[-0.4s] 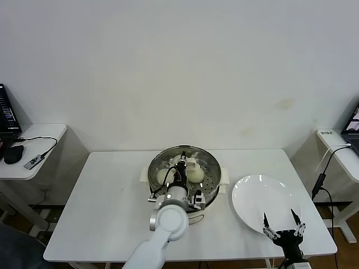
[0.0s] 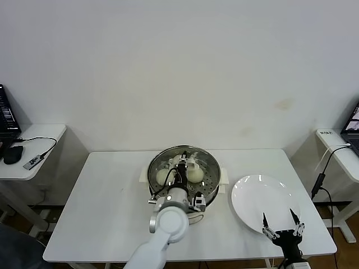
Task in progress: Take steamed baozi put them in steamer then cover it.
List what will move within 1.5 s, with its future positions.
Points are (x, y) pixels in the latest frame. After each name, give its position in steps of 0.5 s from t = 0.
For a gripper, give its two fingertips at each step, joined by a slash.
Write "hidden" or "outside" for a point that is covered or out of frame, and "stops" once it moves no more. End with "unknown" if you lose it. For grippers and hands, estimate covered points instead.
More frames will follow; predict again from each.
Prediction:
robot's left gripper: (186, 151)/(187, 156) (181, 149)/(184, 164) (155, 158)/(168, 176) (117, 185)/(143, 194)
robot's right gripper: (290, 208)/(265, 212) (289, 209)/(263, 212) (287, 210)/(262, 214) (281, 216)/(256, 221)

